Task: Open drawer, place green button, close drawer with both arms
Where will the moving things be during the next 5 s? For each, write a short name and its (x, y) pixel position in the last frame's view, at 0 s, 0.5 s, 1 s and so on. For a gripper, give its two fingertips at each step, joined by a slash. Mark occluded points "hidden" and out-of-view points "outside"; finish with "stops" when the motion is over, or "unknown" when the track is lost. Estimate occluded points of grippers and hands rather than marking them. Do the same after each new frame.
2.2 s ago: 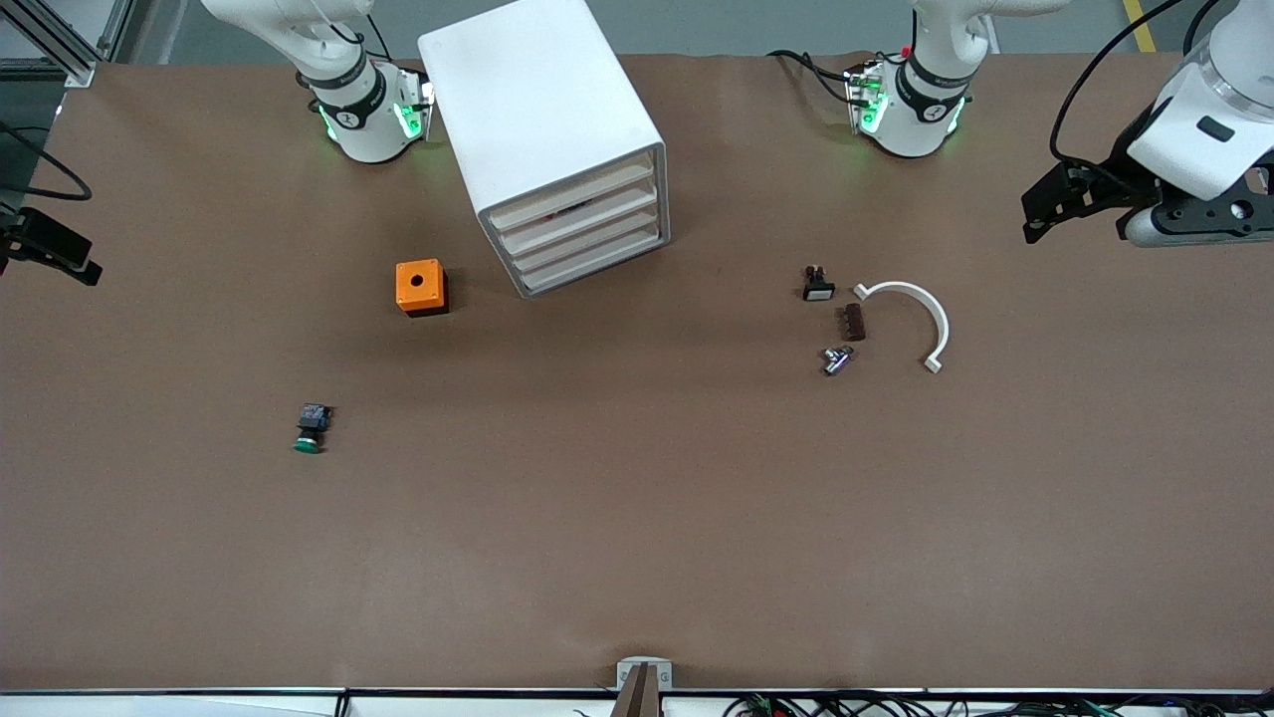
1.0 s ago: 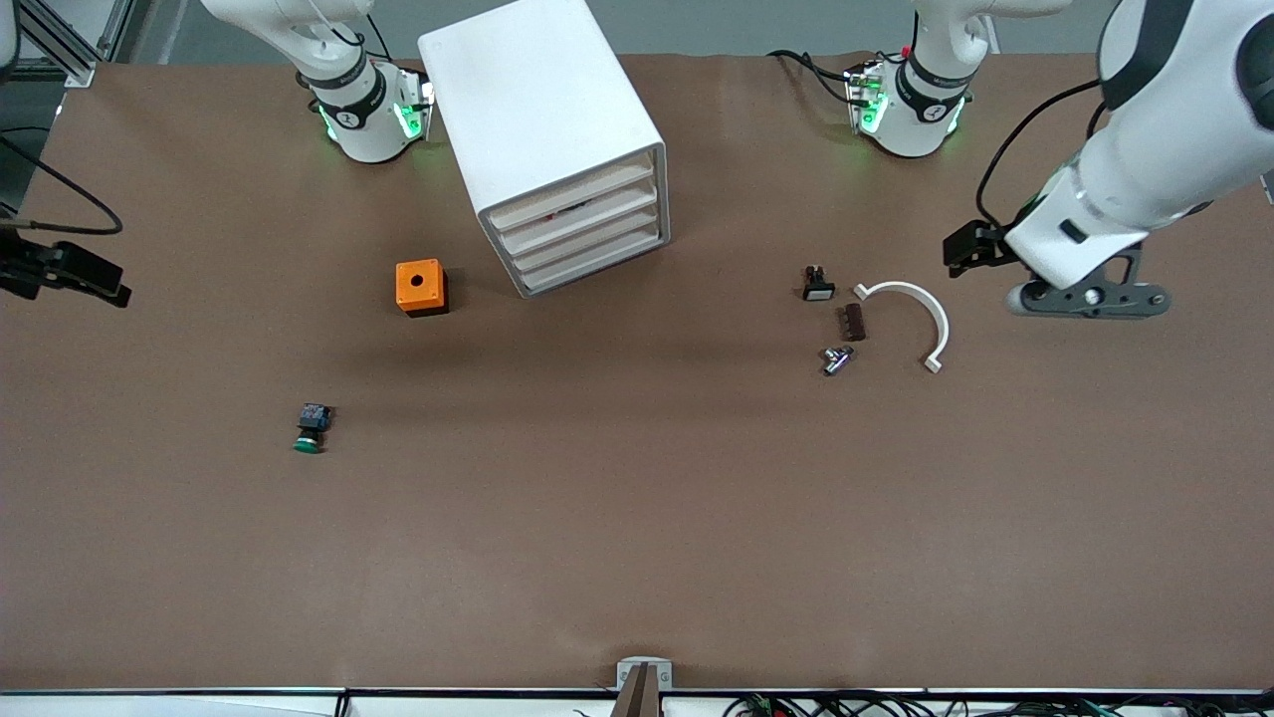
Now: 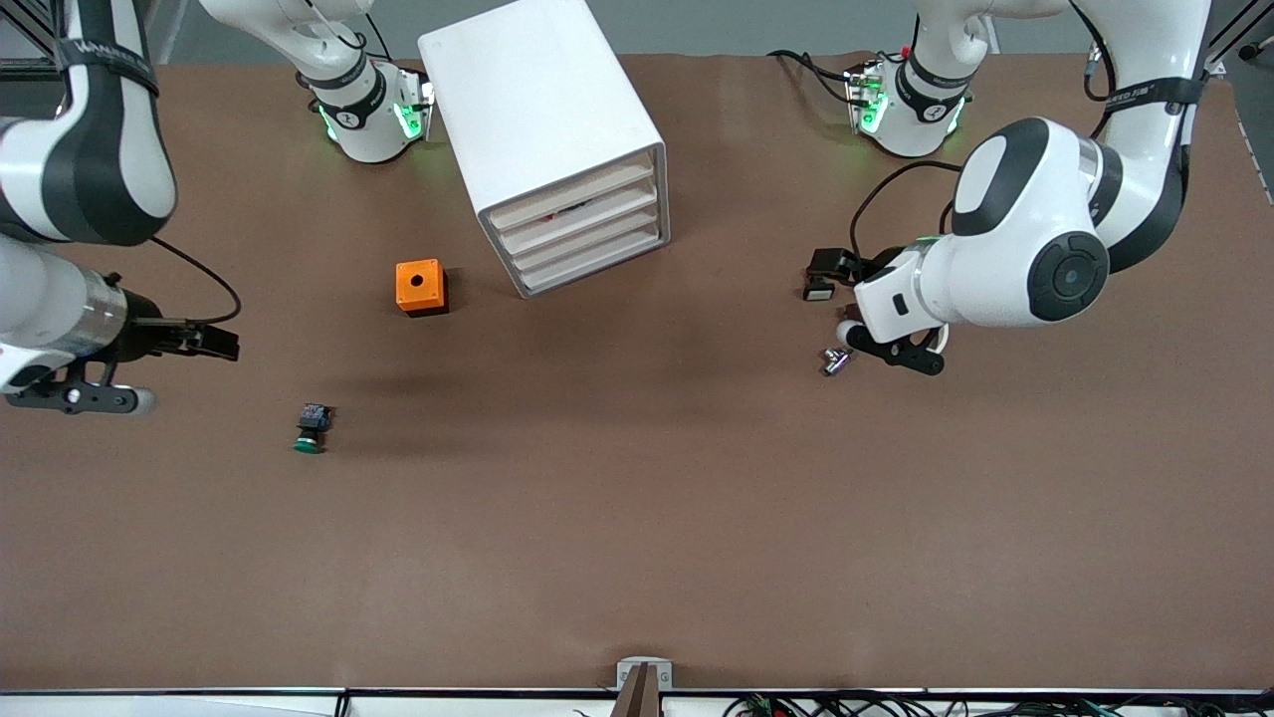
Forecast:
robot's left gripper: (814, 270)/(870, 291) (733, 264)/(780, 295) (664, 262)/(702, 295) (645, 259)/(666, 291) (618, 245)/(634, 275) (600, 231)/(611, 263) (593, 232)/(599, 254) (583, 227)/(588, 247) (580, 231)/(582, 241) (575, 233)/(576, 238) (576, 240)/(578, 244)
robot's right gripper: (166, 349)/(235, 354) (225, 371)/(286, 377) (256, 391)/(311, 397) (274, 406)/(325, 414) (287, 410)/(334, 421) (289, 413)/(333, 423) (303, 419)/(324, 424) (304, 419)/(324, 423) (302, 425)/(323, 429) (303, 426)/(324, 430) (304, 415)/(325, 420)

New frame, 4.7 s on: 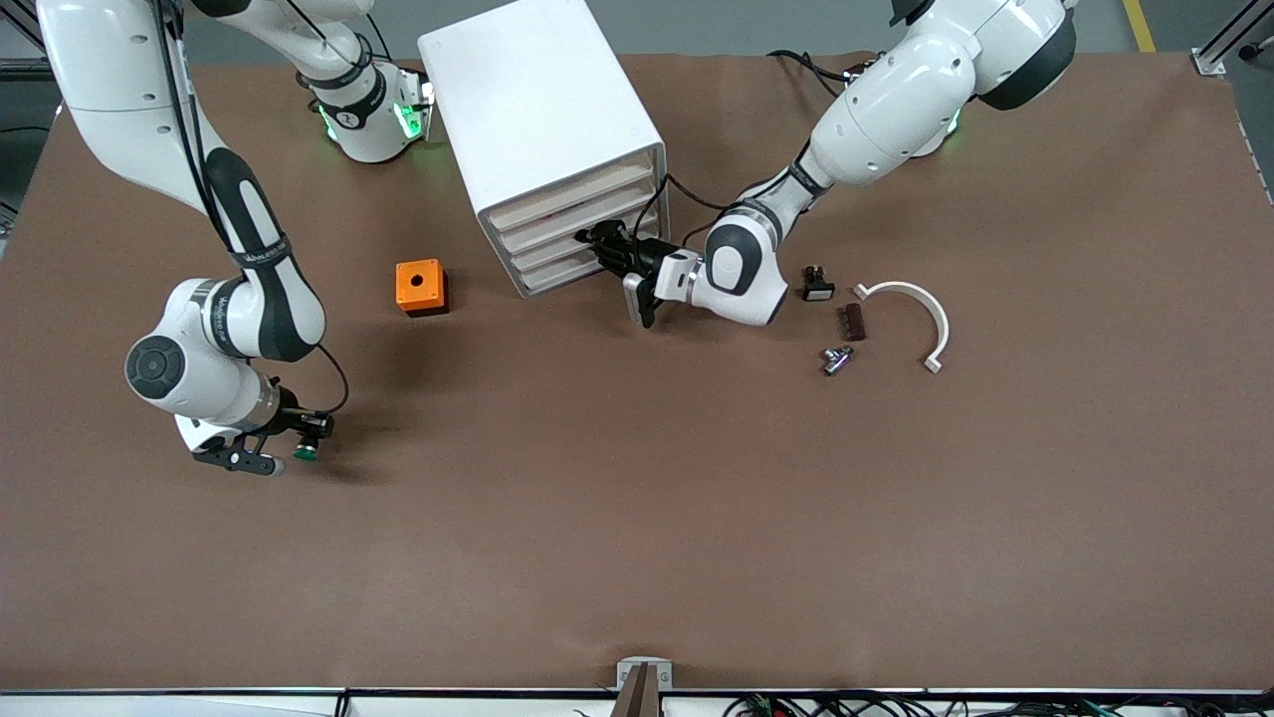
green push button: (310, 438) (309, 426) (349, 406) (390, 386) (454, 351) (528, 309) (578, 294) (591, 299) (599, 304) stops
white drawer: (565, 207) (569, 215) (581, 243) (592, 270) (597, 283) stops
robot's left gripper: (575, 234)/(576, 238) (579, 248)/(580, 252) (589, 284)/(591, 287) (602, 321)/(604, 325) (611, 339)/(613, 343) (615, 348)/(630, 361) (652, 374)/(684, 388) (716, 396)/(761, 417) (749, 424)/(804, 421) (755, 433)/(808, 415) (710, 422)/(760, 400)
robot's right gripper: (304, 426)/(325, 430) (304, 413)/(326, 419) (326, 400)/(348, 408) (381, 372)/(401, 384) (461, 328)/(479, 345) (542, 283)/(556, 303) (590, 276)/(601, 297) (604, 278)/(613, 298) (605, 291)/(614, 312) (605, 291)/(618, 320) (590, 265)/(613, 316)

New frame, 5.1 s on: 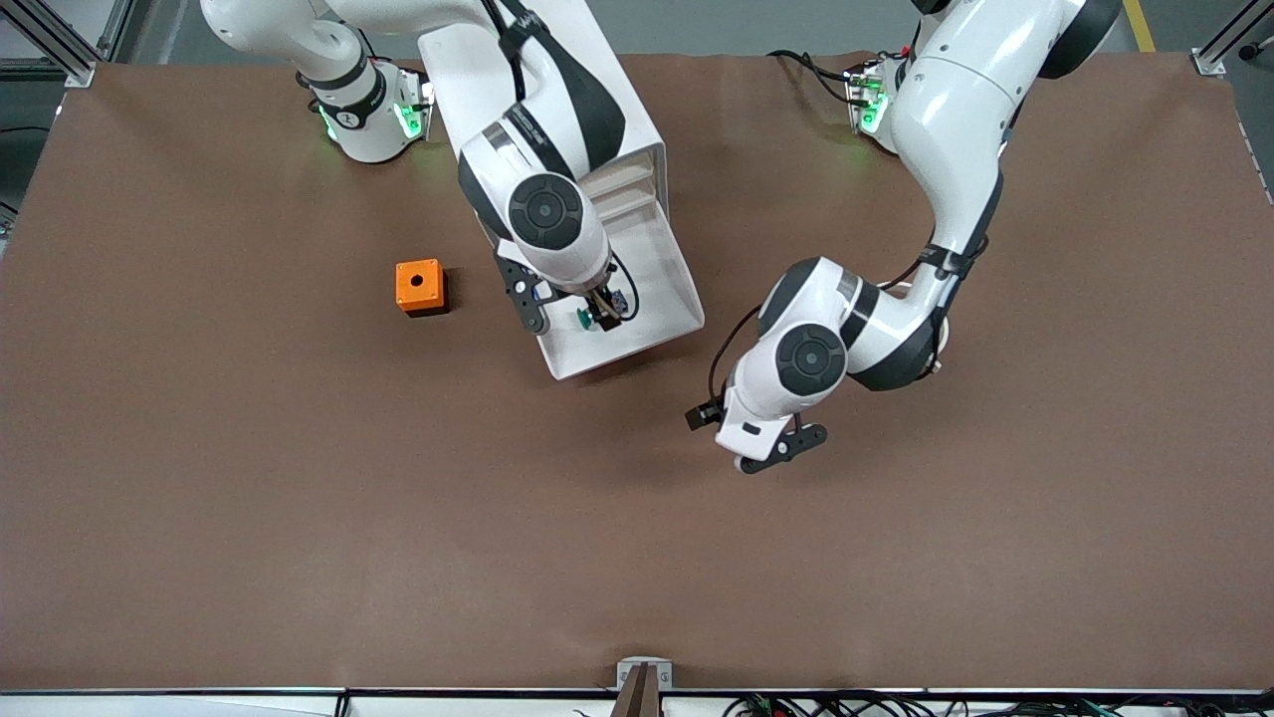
green push button: (601, 311) (601, 311) (601, 311) (591, 281) hidden hidden hidden hidden hidden hidden hidden
white drawer: (601, 289) (601, 289) (601, 289) (590, 261) (575, 227) (565, 207) stops
robot's left gripper: (701, 418)/(752, 396) (671, 408)/(718, 385) (647, 385)/(693, 362) (616, 348)/(663, 330) (580, 304)/(627, 287) (564, 278)/(611, 261) (557, 269)/(603, 251) (561, 294)/(607, 275) (631, 385)/(681, 365) (743, 424)/(801, 411) (877, 409)/(946, 406)
robot's right gripper: (582, 259)/(607, 311) (458, 233)/(502, 284) (265, 222)/(328, 256) (162, 227)/(228, 245) (87, 231)/(156, 241) (54, 213)/(130, 221) (41, 212)/(118, 220) stops

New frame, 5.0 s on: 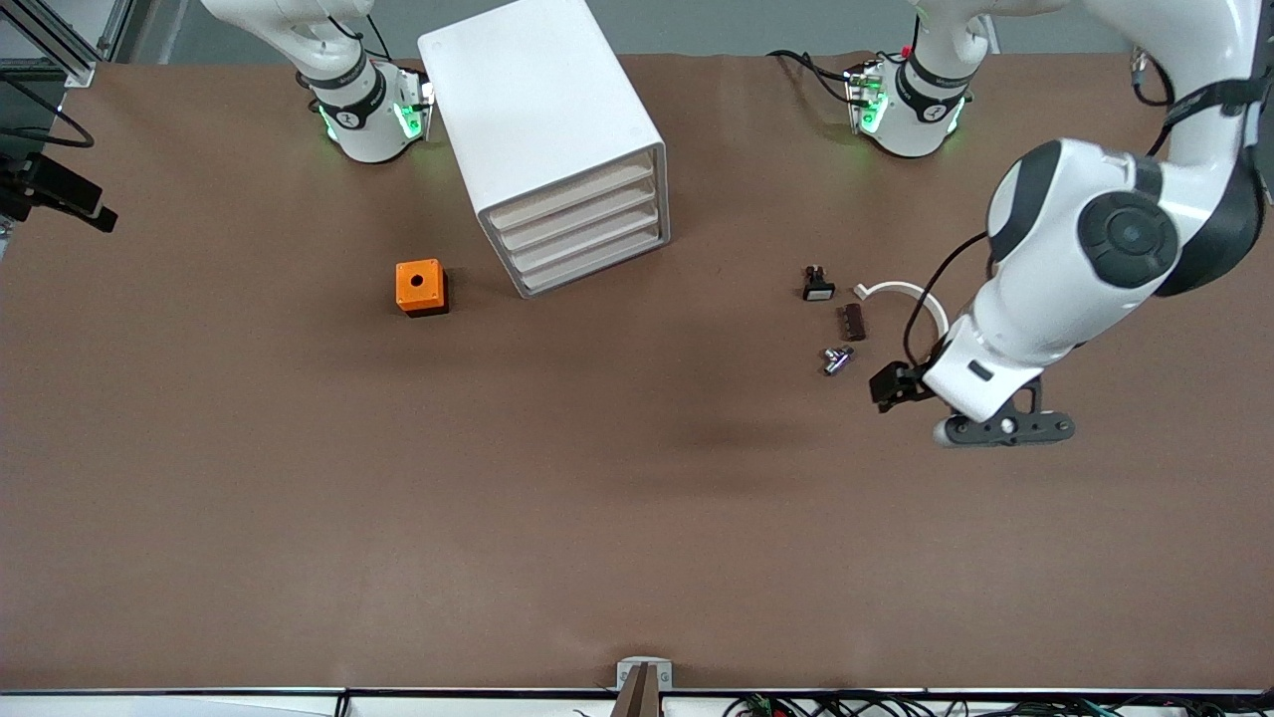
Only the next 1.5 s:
robot's left gripper: (883, 405)/(953, 403) (1023, 332)/(1102, 333) (1088, 271)/(1176, 272) (1103, 269)/(1192, 268)

